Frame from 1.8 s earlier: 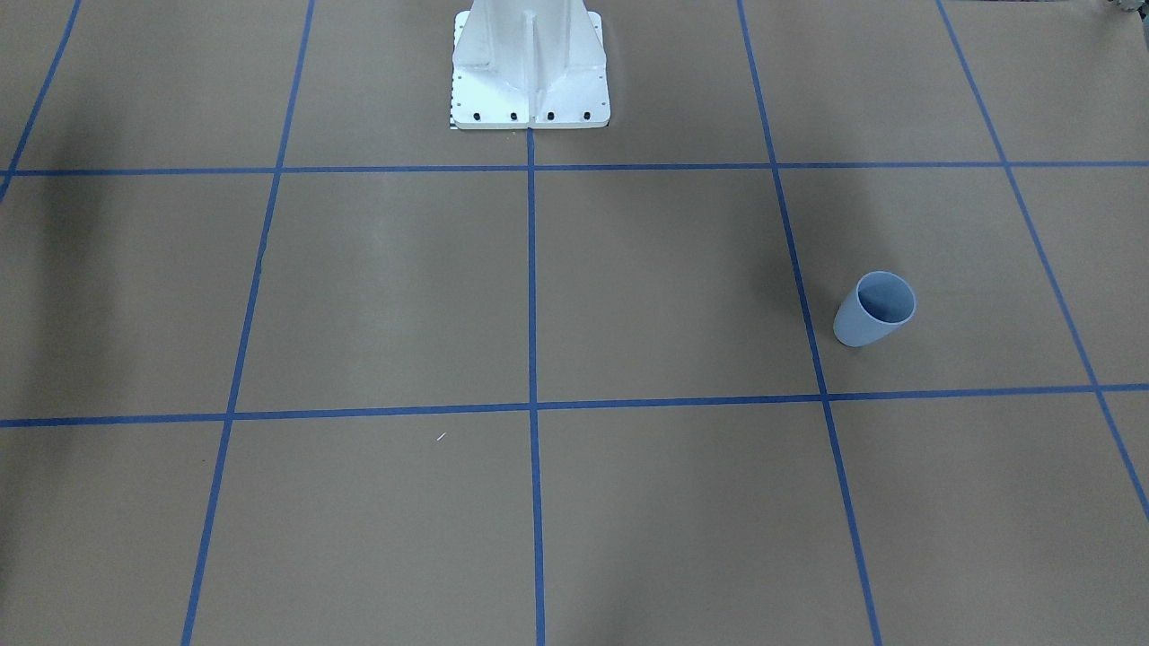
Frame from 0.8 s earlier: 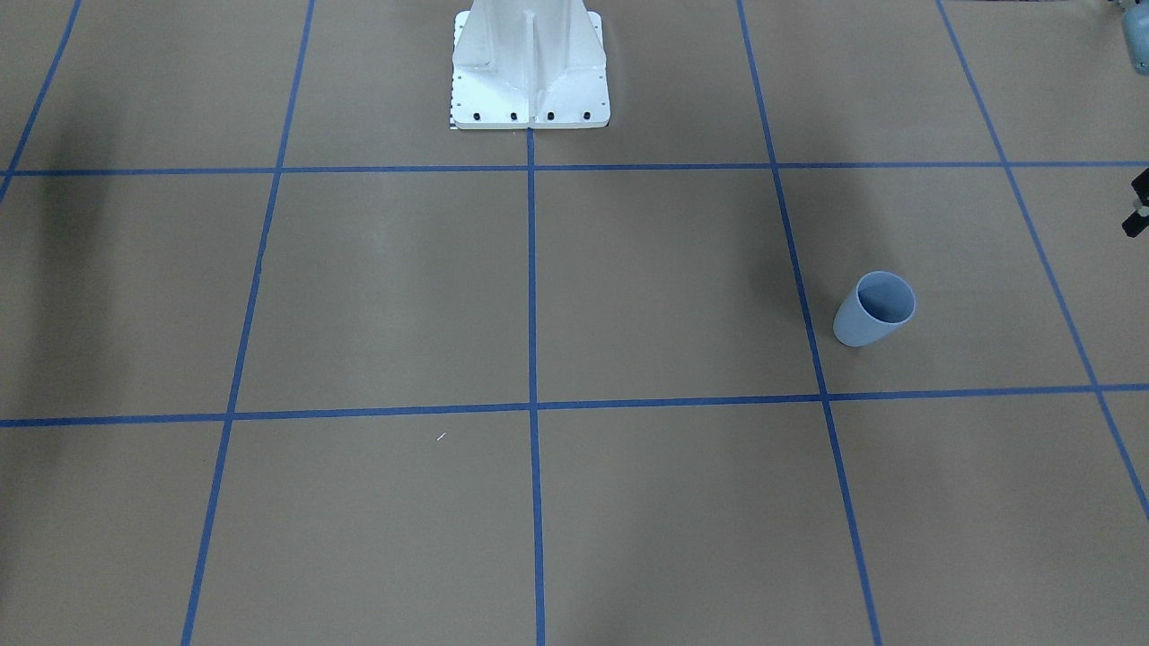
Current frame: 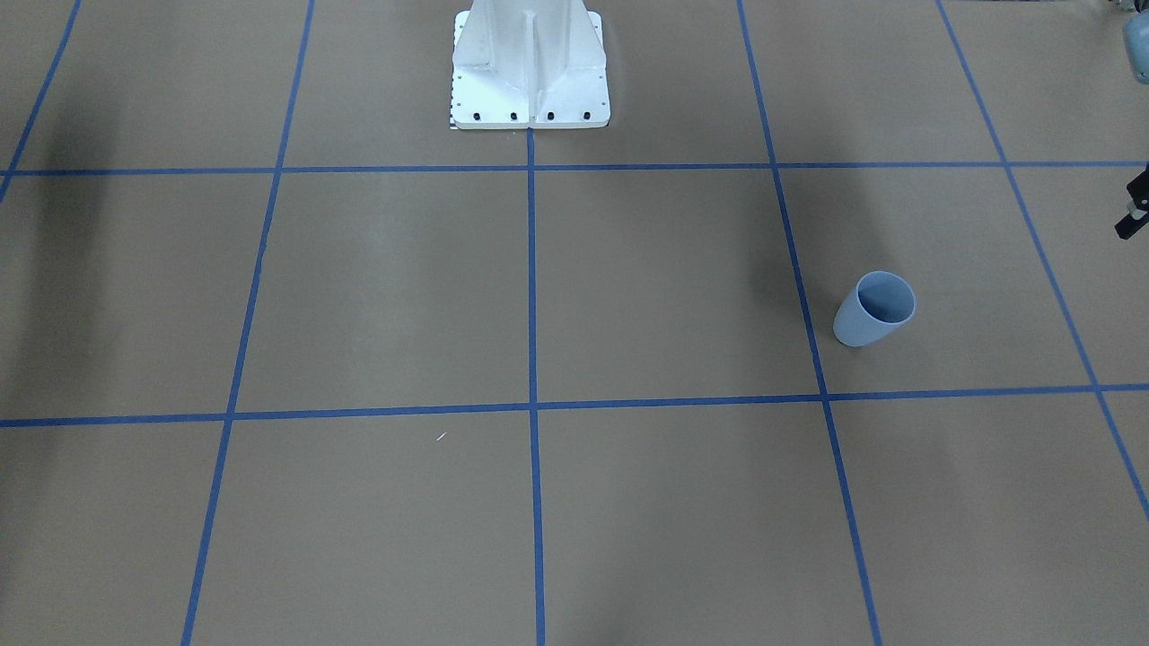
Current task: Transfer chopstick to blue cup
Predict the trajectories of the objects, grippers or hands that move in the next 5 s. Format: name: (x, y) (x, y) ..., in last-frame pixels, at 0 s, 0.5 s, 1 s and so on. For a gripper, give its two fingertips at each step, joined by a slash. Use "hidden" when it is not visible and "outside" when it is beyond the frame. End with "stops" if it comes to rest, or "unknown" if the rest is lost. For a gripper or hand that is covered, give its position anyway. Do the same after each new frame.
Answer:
blue cup: (874, 309) (874, 309) (874, 309) (874, 309) (874, 309) (874, 309) (869, 308) (862, 307) (825, 308) (683, 315) (542, 321)
robot's left gripper: outside/(1122, 235) outside/(1113, 231) (1143, 254)/(1079, 239) (1054, 261)/(990, 251) (985, 294)/(925, 289) (965, 313)/(905, 311) (938, 312)/(881, 309) (911, 313)/(892, 313) (869, 305)/(866, 306) (701, 296)/(699, 296) (573, 311)/(570, 312)

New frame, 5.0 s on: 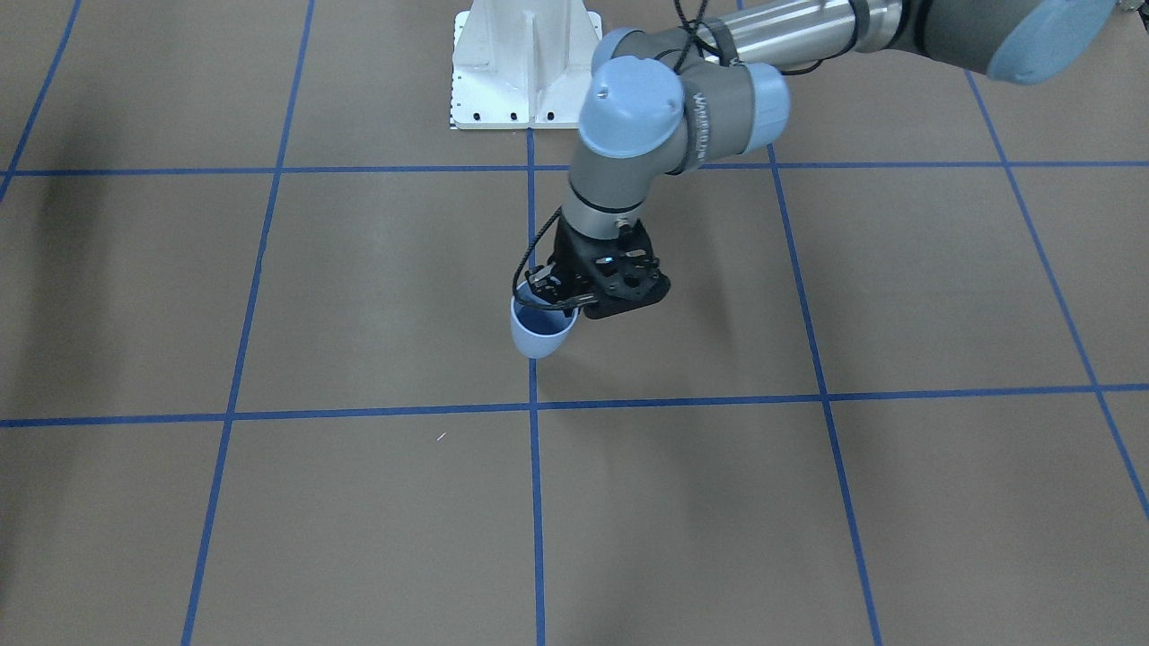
blue cup: (542, 321) (535, 323) (528, 324) (523, 324) stops
robot's left gripper: (573, 311)/(570, 312) (537, 313)/(534, 314) (554, 315)/(551, 316) (565, 309)/(538, 317) (576, 281)/(513, 298) (674, 230)/(604, 240) (732, 221)/(661, 229) (733, 224)/(662, 232) (731, 224)/(661, 232) (730, 227)/(660, 235) (725, 244)/(656, 252)

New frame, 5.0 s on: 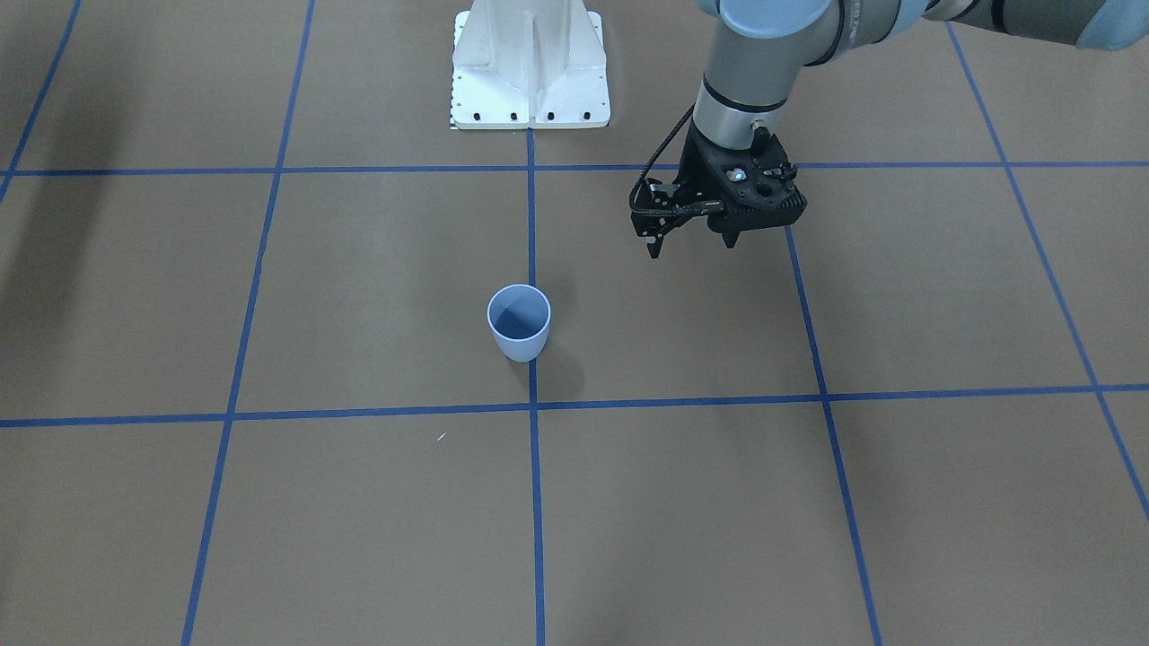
pink chopstick: hidden hidden hidden hidden (506, 230) (506, 243) (505, 259) (505, 283) (506, 311) (506, 336) (506, 336)
robot's left gripper: (725, 244)/(656, 252) (732, 247)/(662, 255) (809, 229)/(737, 232) (962, 231)/(885, 228) (1014, 226)/(937, 222) (1014, 222)/(938, 218) (1008, 218)/(932, 213) (1008, 219)/(933, 215) (1008, 222)/(932, 217) (1006, 223)/(931, 218) (1017, 220)/(941, 215)
robot's right gripper: outside outside outside (266, 123)/(259, 123) (490, 153)/(482, 152) (511, 174)/(503, 172) (502, 196)/(495, 194) (508, 225)/(496, 222) (457, 241)/(406, 226) (223, 260)/(161, 245) outside

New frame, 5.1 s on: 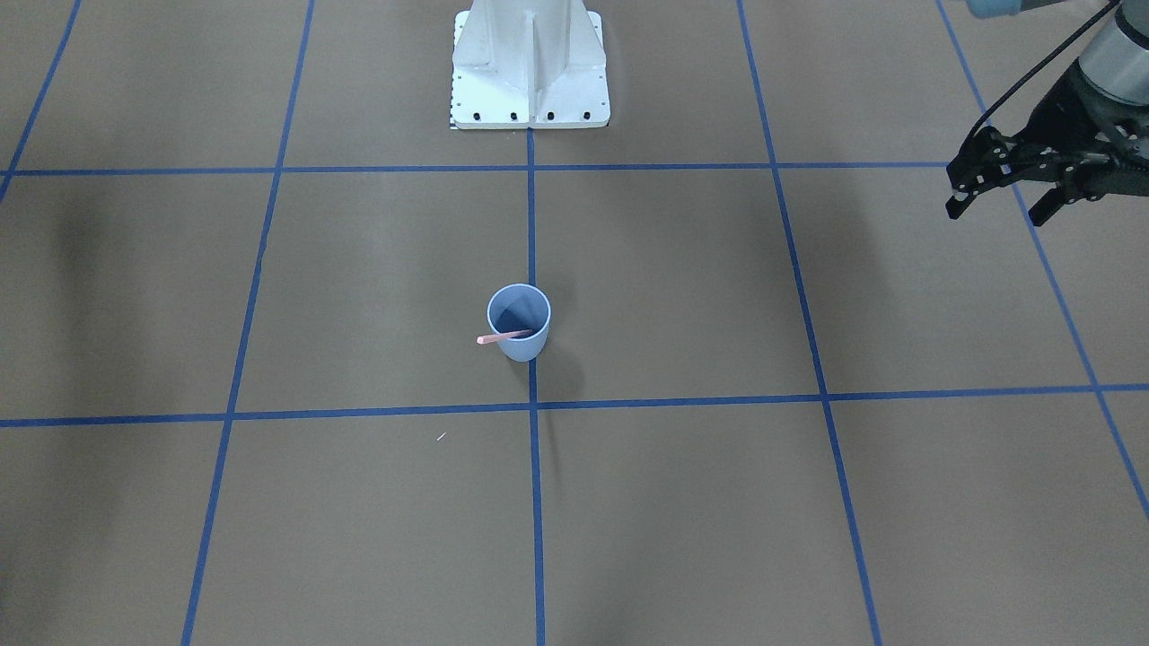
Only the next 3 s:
robot's left gripper: (1031, 220)/(954, 213) (1147, 216)/(1062, 201) outside/(1118, 205) outside/(1138, 202) stops

